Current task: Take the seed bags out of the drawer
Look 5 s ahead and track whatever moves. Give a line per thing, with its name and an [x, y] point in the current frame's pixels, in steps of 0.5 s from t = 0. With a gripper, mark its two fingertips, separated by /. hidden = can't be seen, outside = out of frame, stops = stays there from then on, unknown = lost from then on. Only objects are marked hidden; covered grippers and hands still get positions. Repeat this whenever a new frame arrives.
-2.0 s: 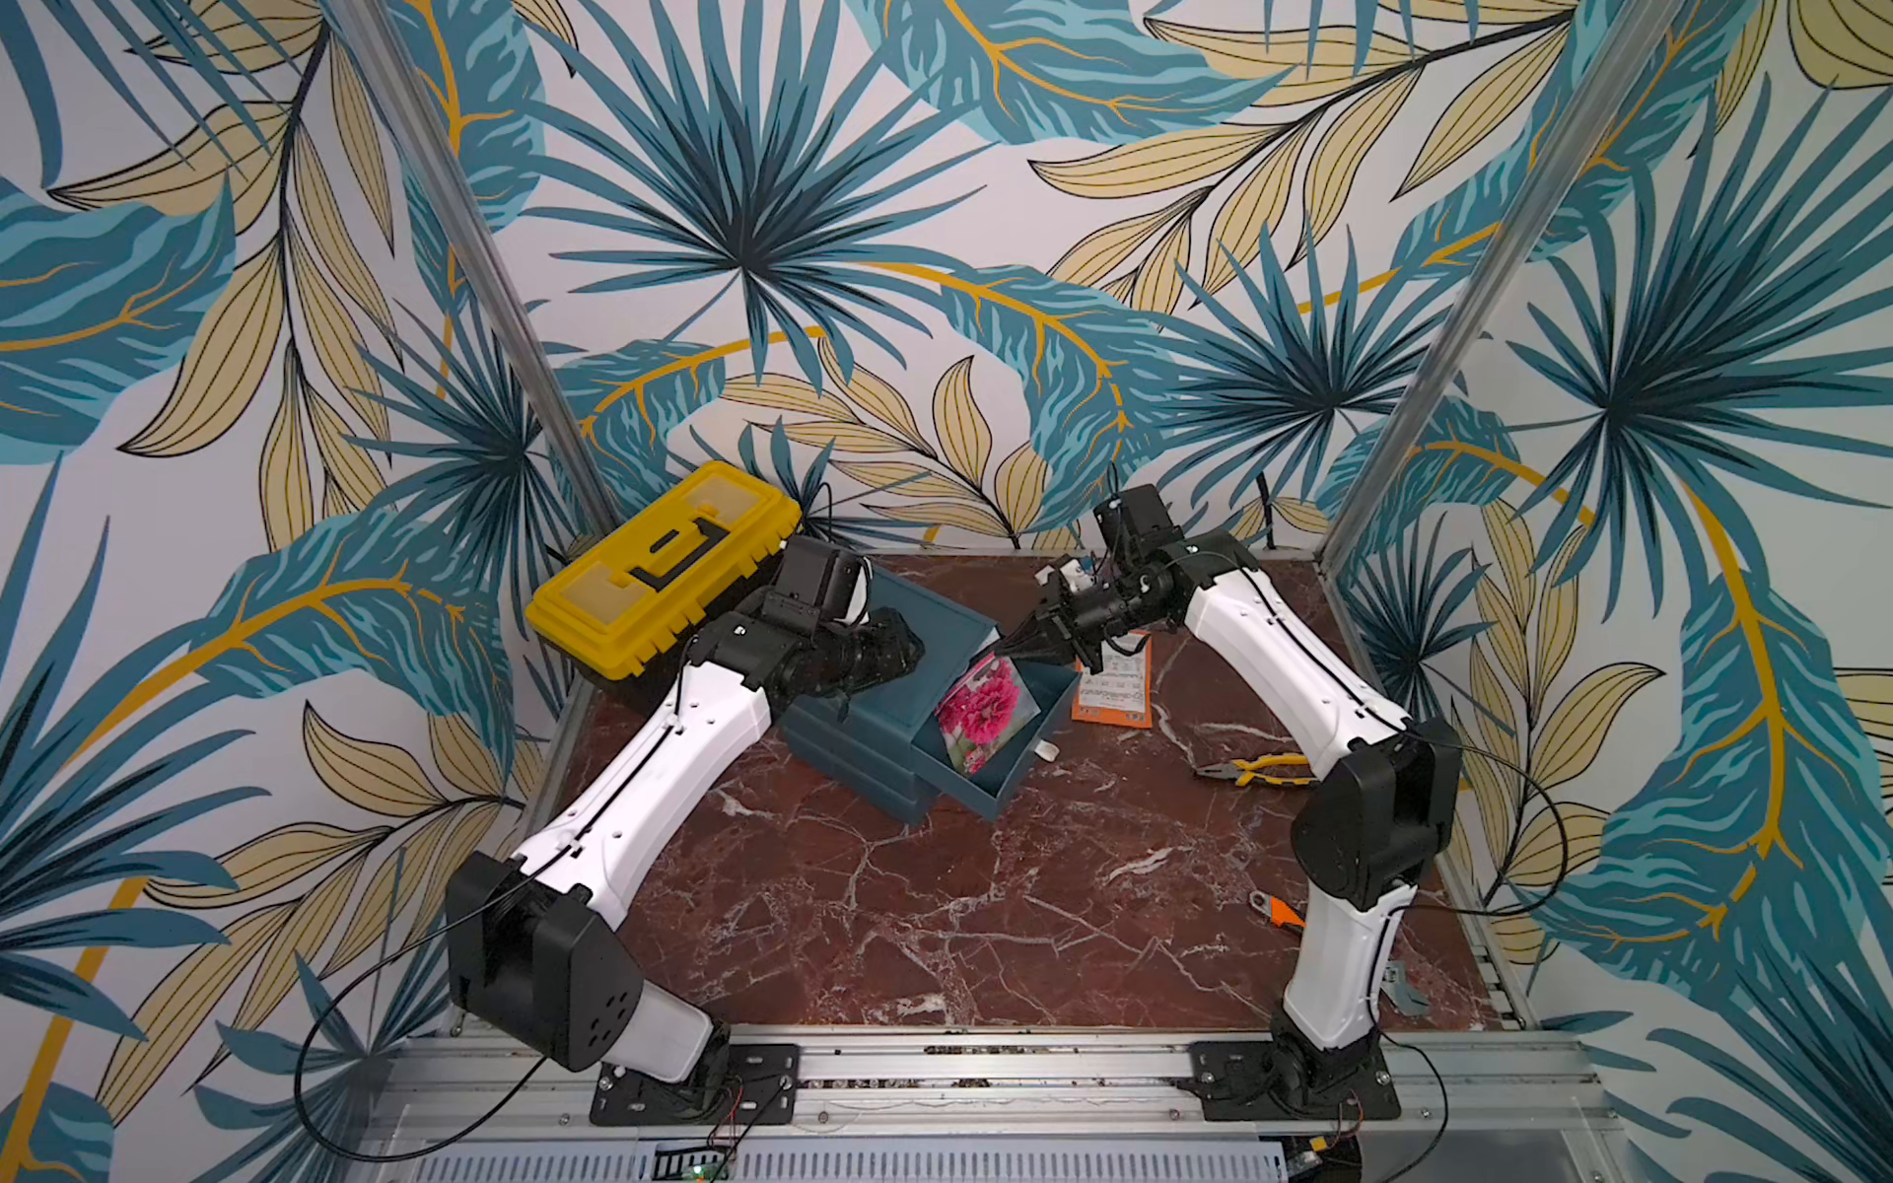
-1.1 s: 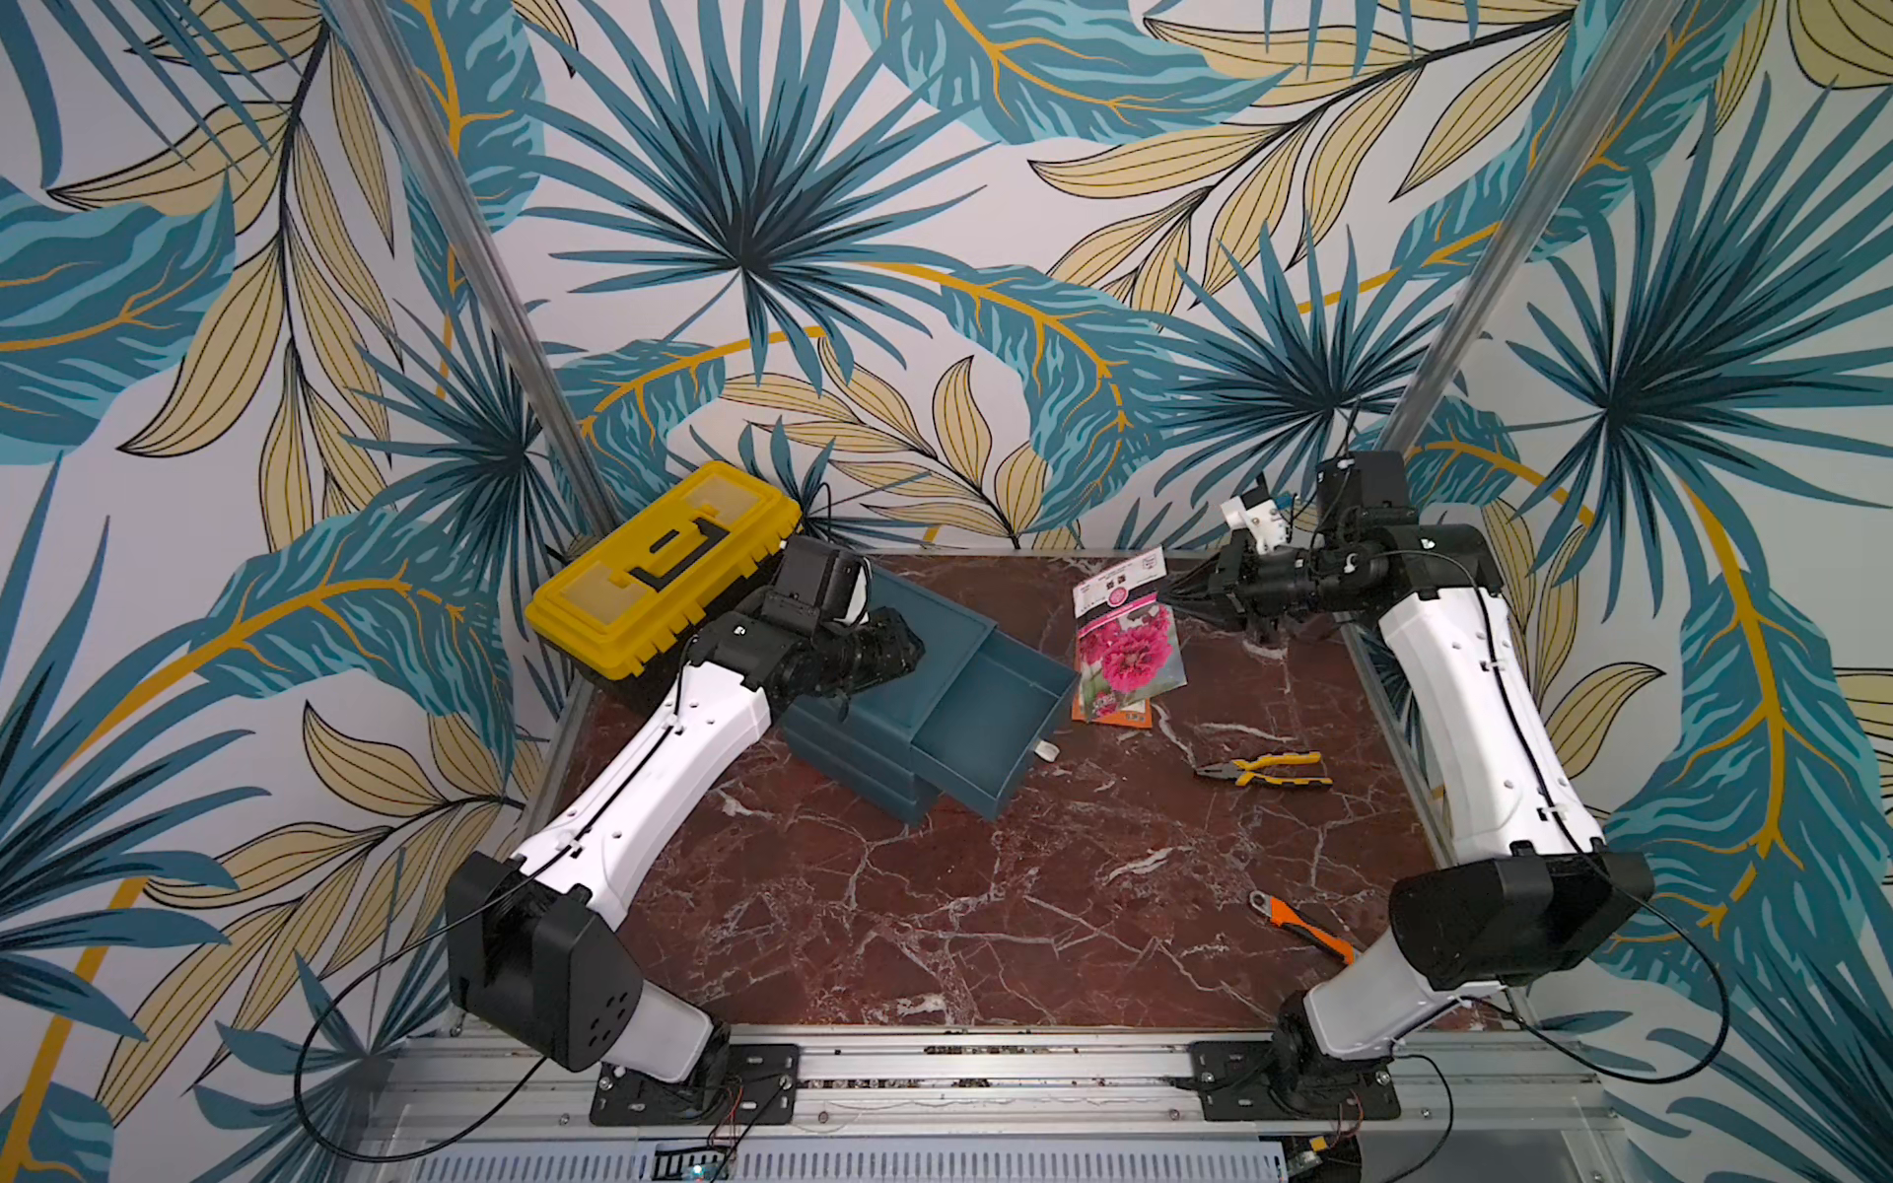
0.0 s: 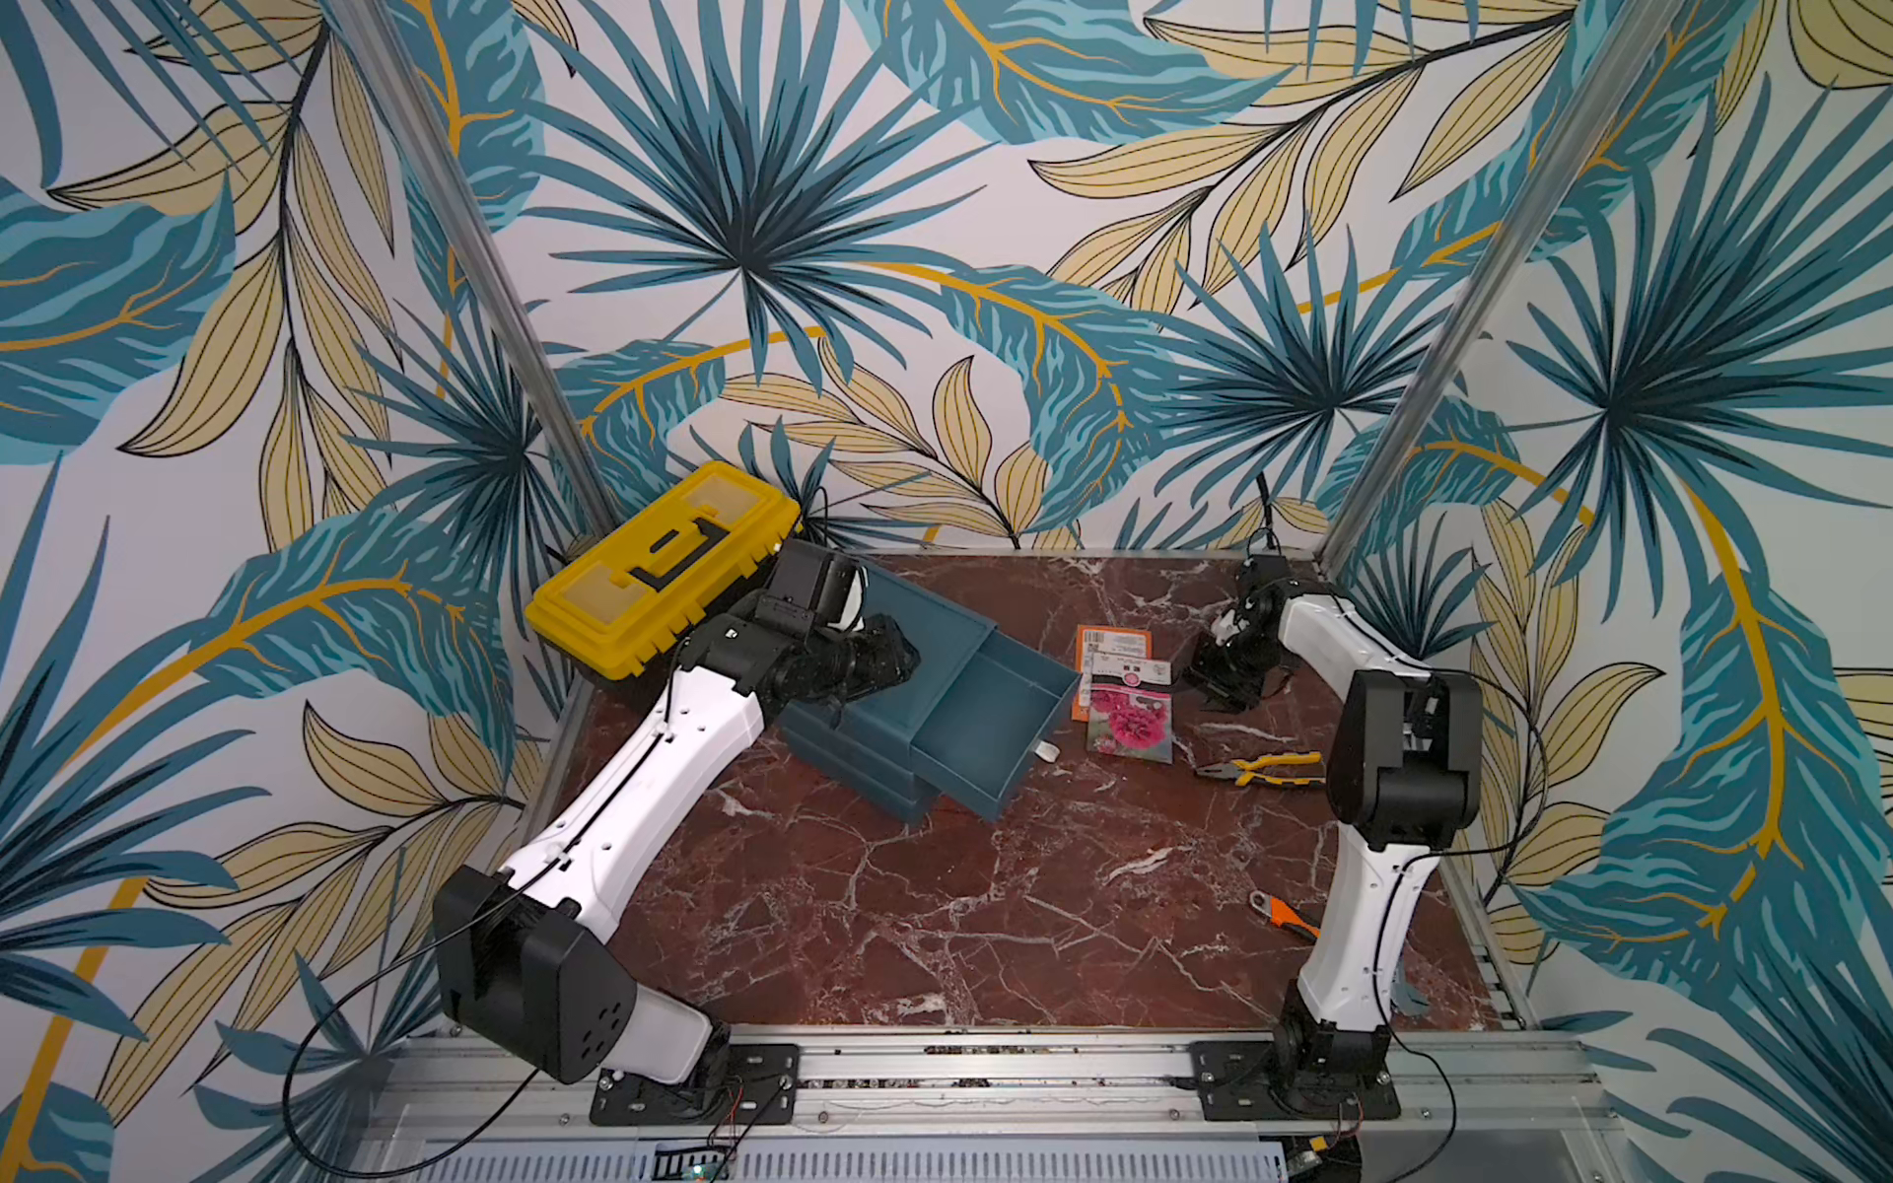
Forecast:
teal drawer: [988, 728] [988, 728] [984, 725] [925, 694] [886, 674] stops
teal drawer: [893, 710] [893, 710] [893, 710] [893, 710] [888, 707] [881, 704] [881, 704] [902, 714] [943, 734] [965, 747] [970, 751]
robot's right gripper: [1171, 689]/[1196, 703] [1187, 709]/[1196, 714] [1082, 739]/[1082, 739] [1005, 709]/[1005, 709] [953, 685]/[953, 685] [969, 738]/[983, 750] [948, 718]/[958, 732] [955, 724]/[955, 725] [1009, 755]/[1010, 756] [1034, 769]/[1035, 769] [1052, 770]/[1085, 784]

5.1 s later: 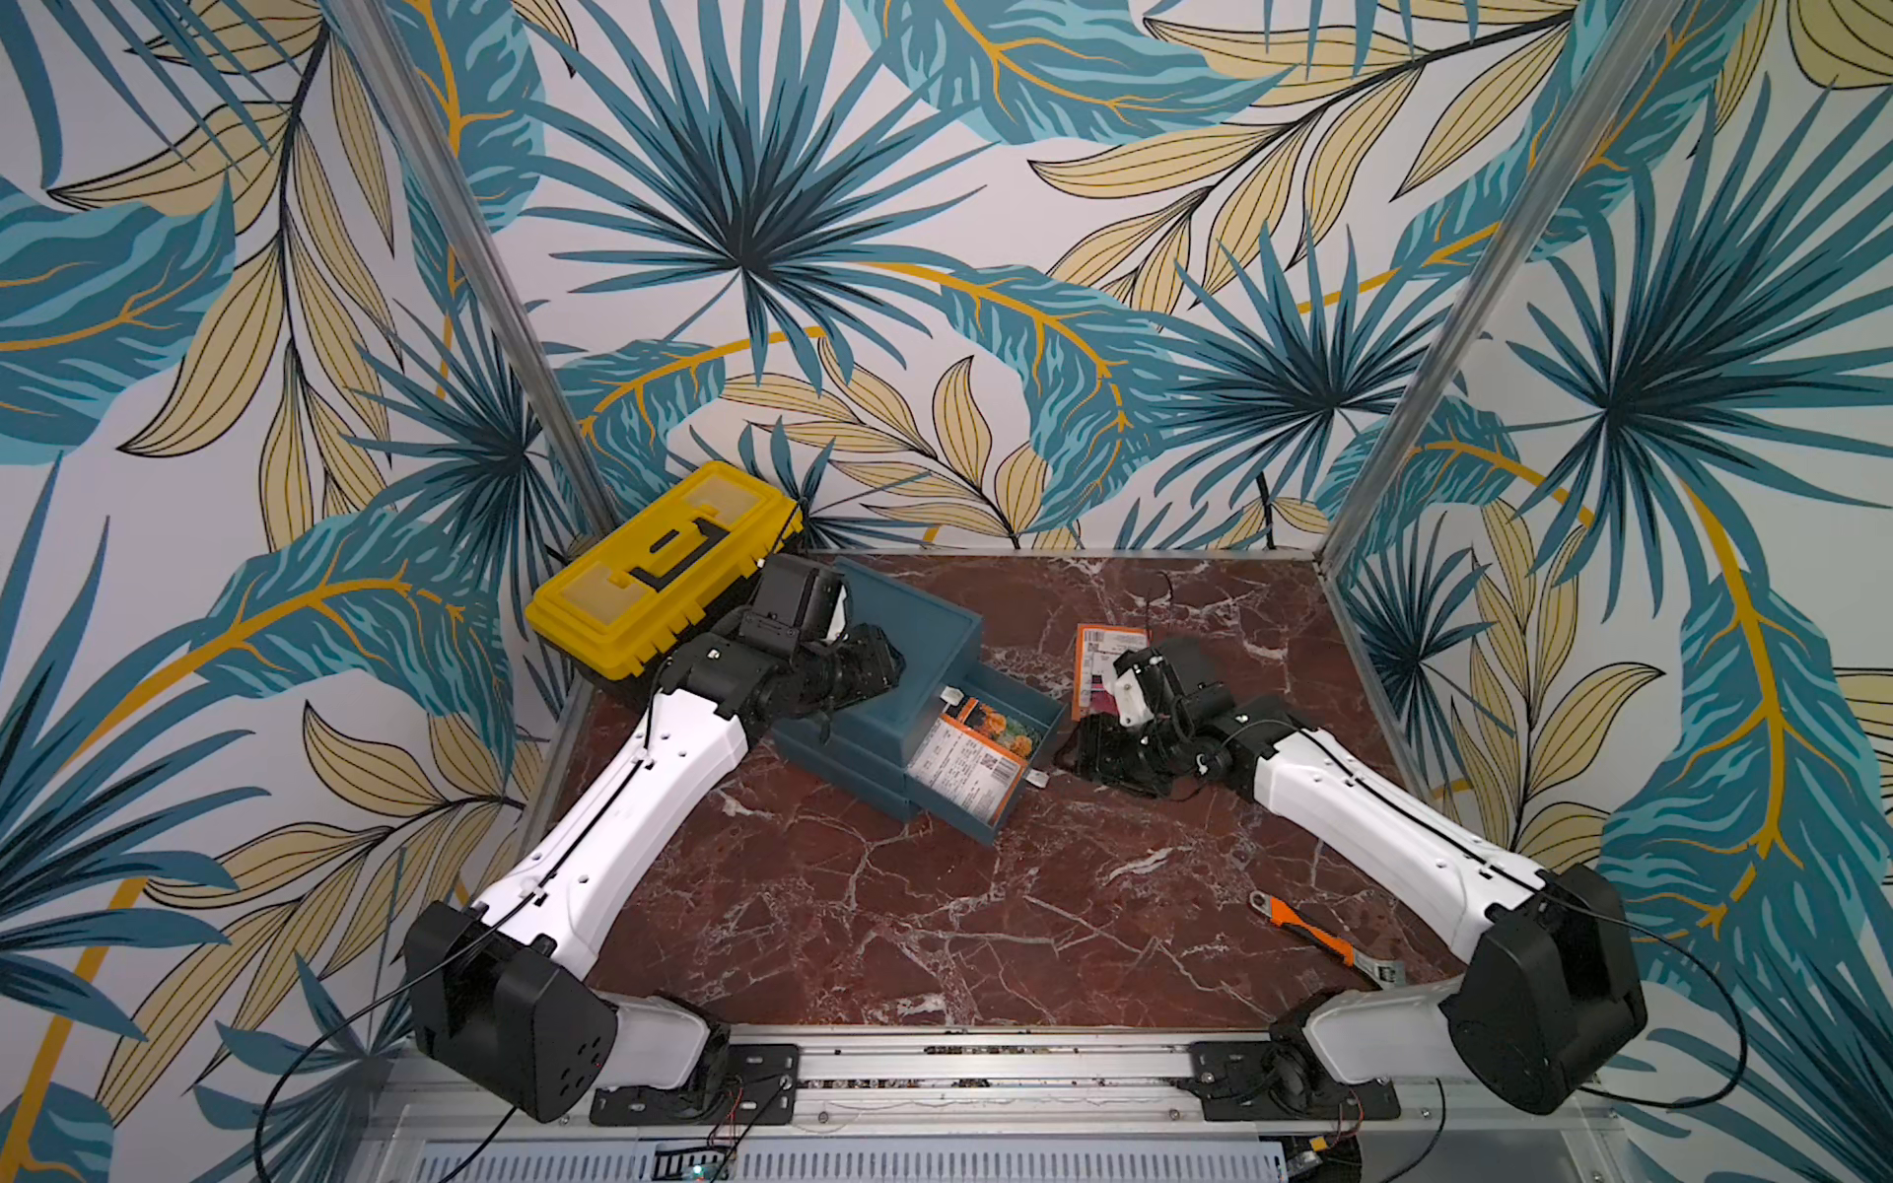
robot's right gripper: [1056, 762]/[1090, 772] [990, 710]/[1022, 702] [968, 728]/[995, 720] [960, 727]/[986, 720] [965, 744]/[990, 738] [970, 744]/[998, 742] [1021, 692]/[1053, 698] [1044, 733]/[1077, 739] [1039, 735]/[1055, 738] [1055, 728]/[1057, 729] [1071, 737]/[1072, 737]

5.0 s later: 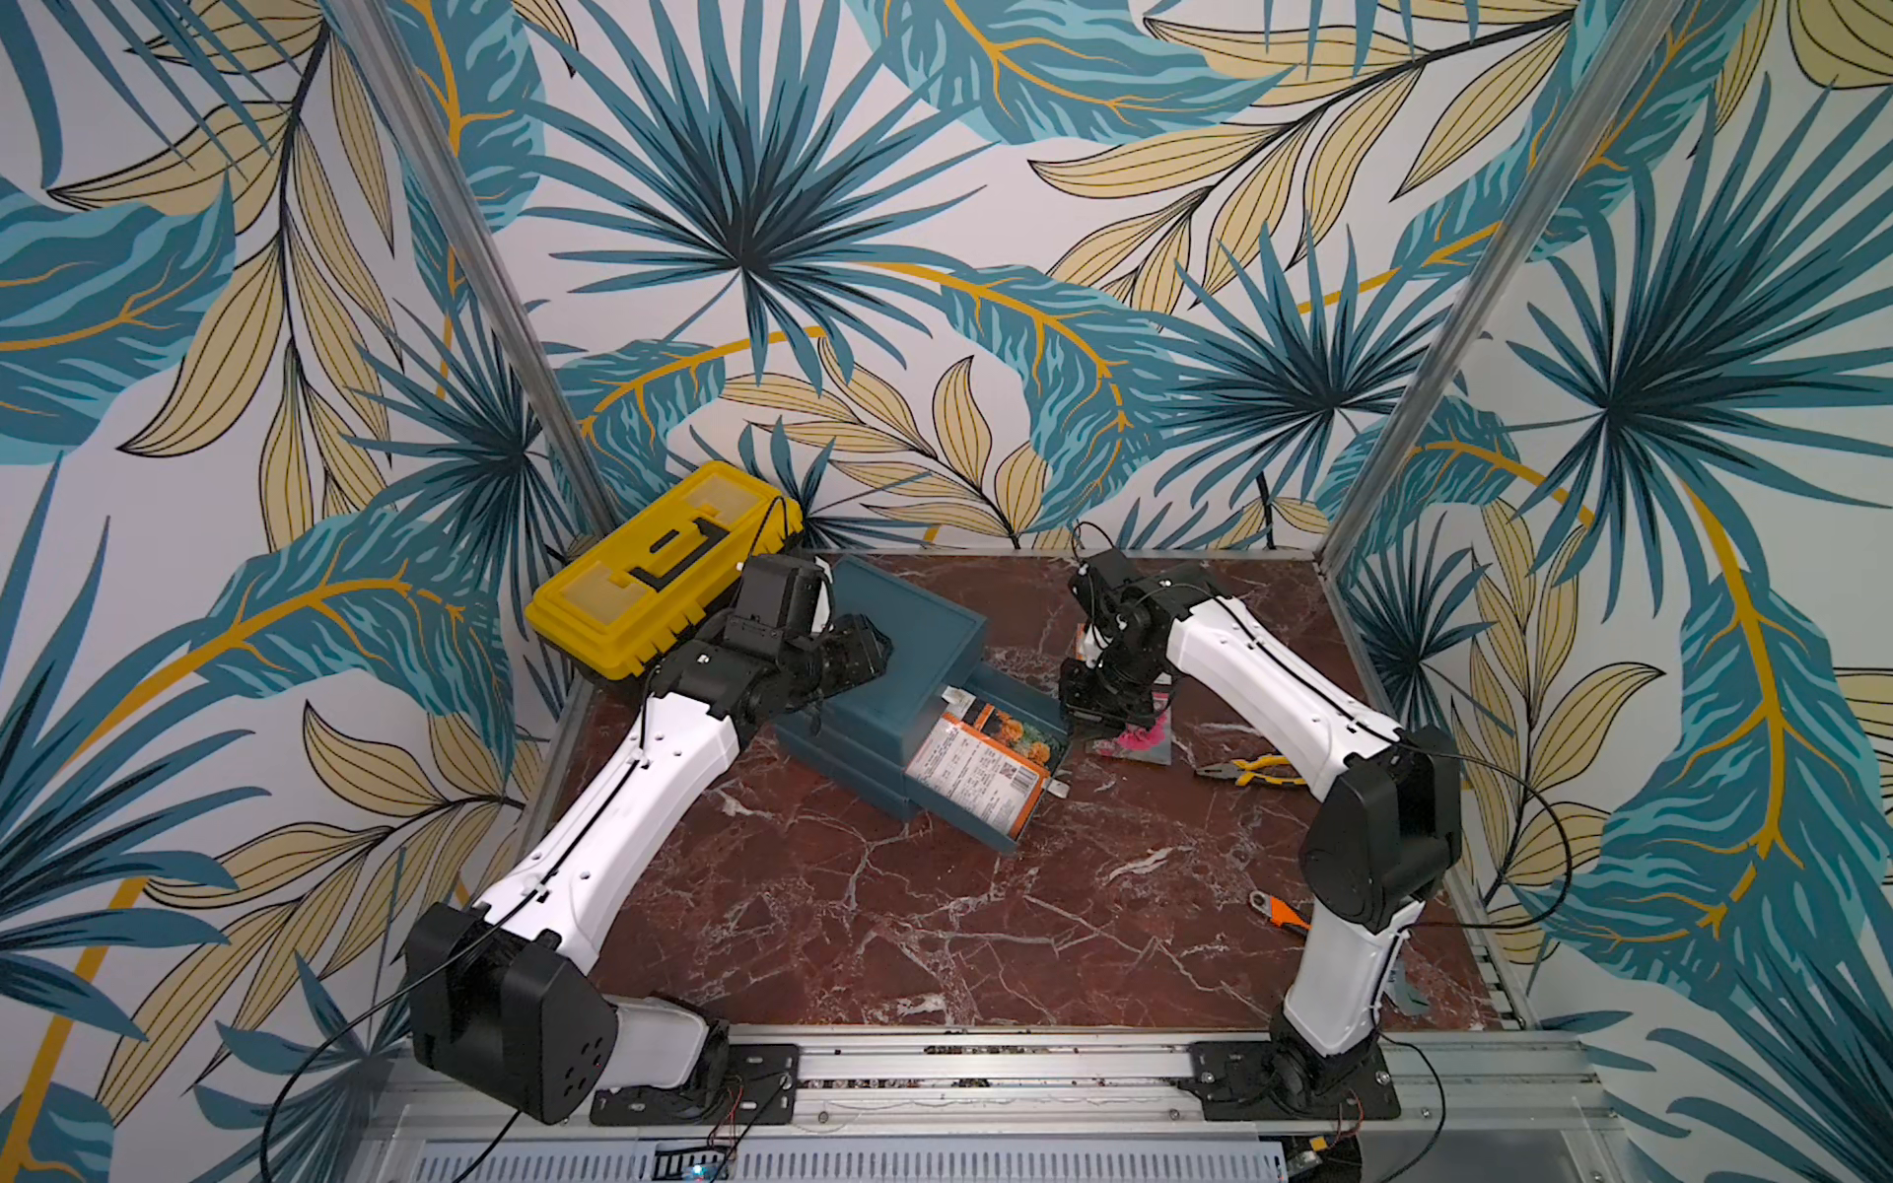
orange and white seed bag: [976, 775] [982, 781] [982, 780] [982, 775] [979, 772] [979, 772] [977, 774] [1007, 736] [1073, 683] [1122, 692] [1124, 728]
robot's right gripper: [1071, 737]/[1072, 737] [1082, 734]/[1121, 737] [996, 717]/[1025, 713] [977, 734]/[1004, 731] [967, 746]/[996, 741] [967, 733]/[999, 726] [971, 751]/[984, 749] [988, 732]/[988, 732] [1122, 641]/[1122, 641] [1145, 678]/[1158, 684] [1064, 680]/[1107, 675]

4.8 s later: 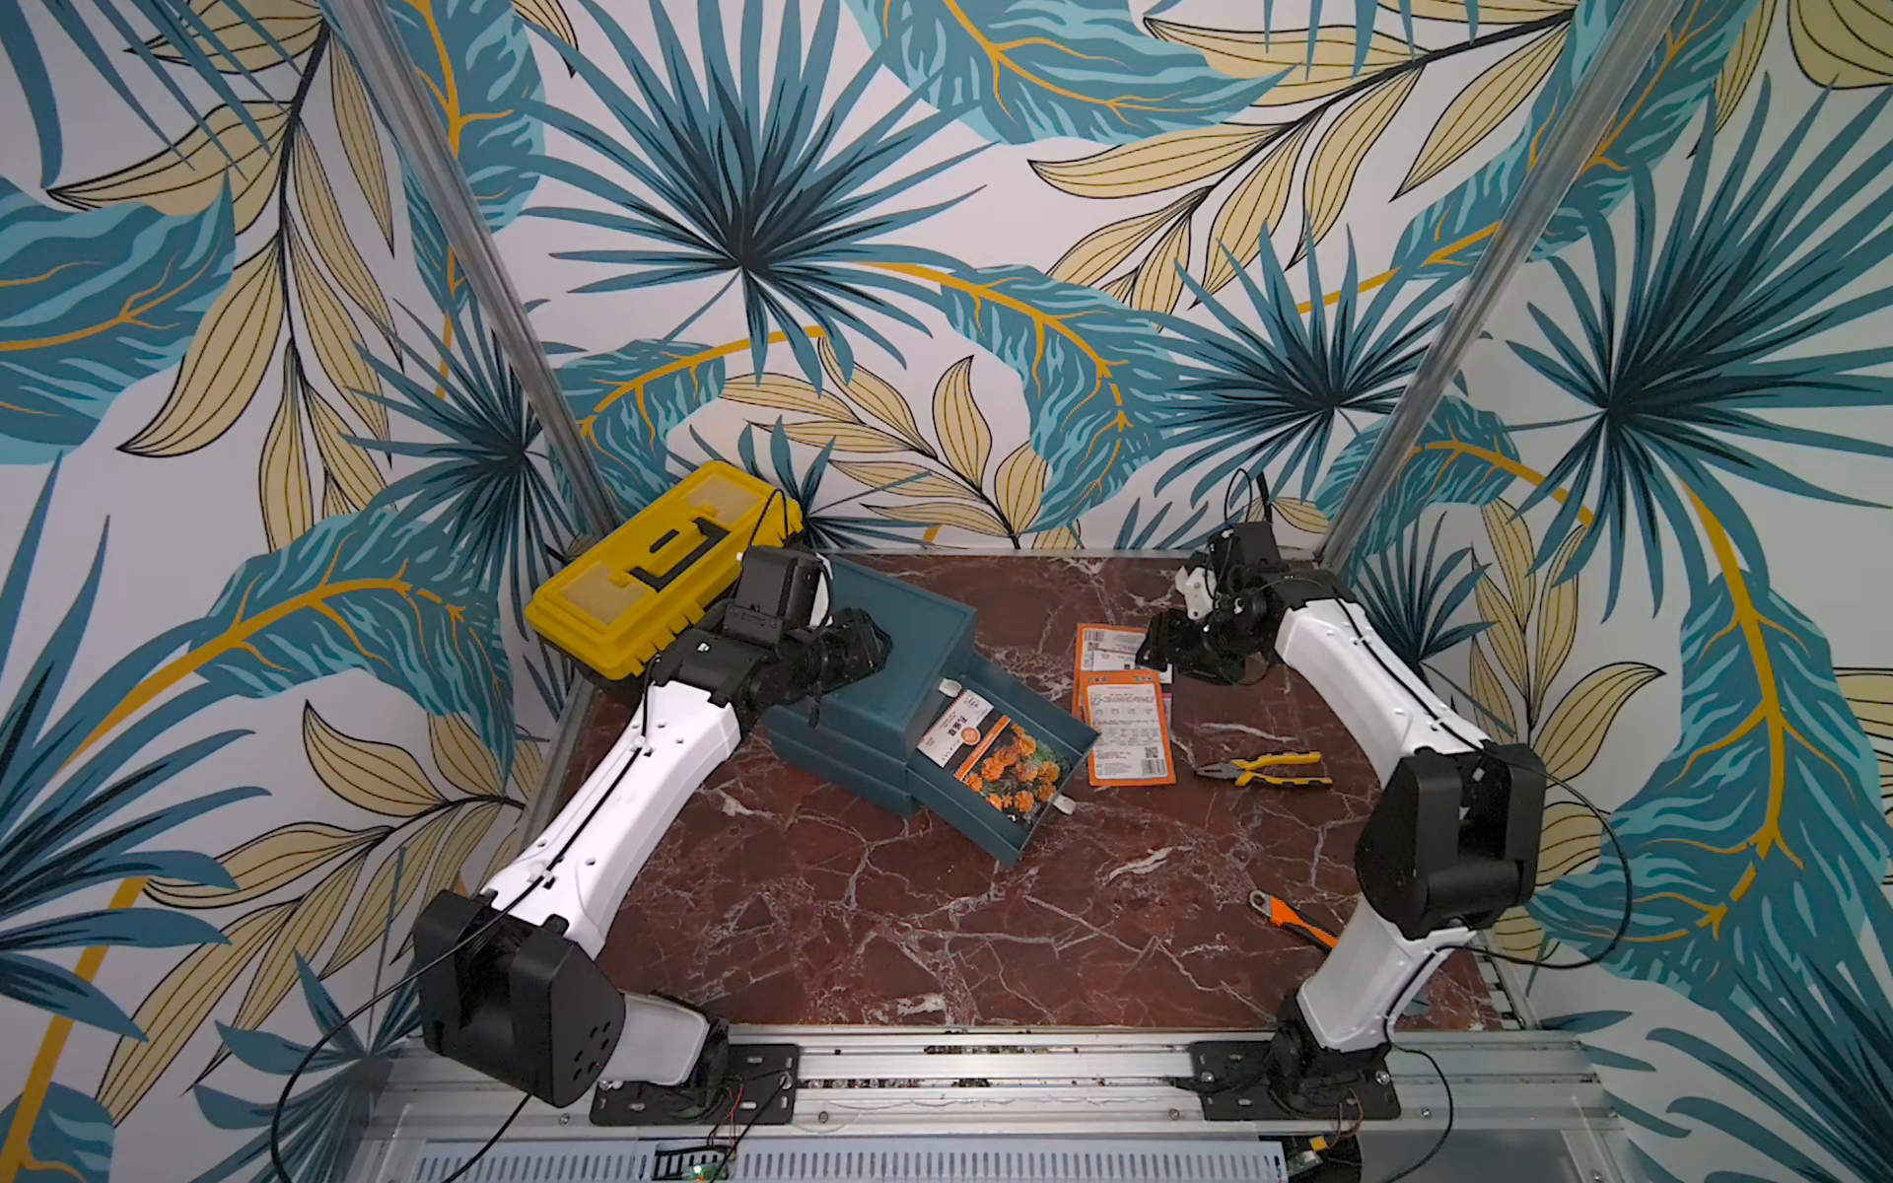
robot's left gripper: [863, 661]/[891, 647] [862, 661]/[891, 647] [861, 663]/[890, 650] [861, 664]/[890, 651] [861, 665]/[890, 651] [861, 666]/[890, 653] [862, 667]/[890, 654] [862, 668]/[891, 656] [828, 680]/[874, 661] [658, 720]/[746, 694] [660, 763]/[737, 738]
robot's right gripper: [1139, 661]/[1176, 669] [1017, 721]/[1059, 709] [987, 735]/[1031, 720] [978, 734]/[1022, 721] [967, 739]/[999, 731] [979, 744]/[979, 744] [994, 716]/[1008, 715] [1018, 724]/[1056, 726] [1121, 712]/[1172, 728] [1222, 655]/[1314, 667] [1180, 717]/[1256, 718]

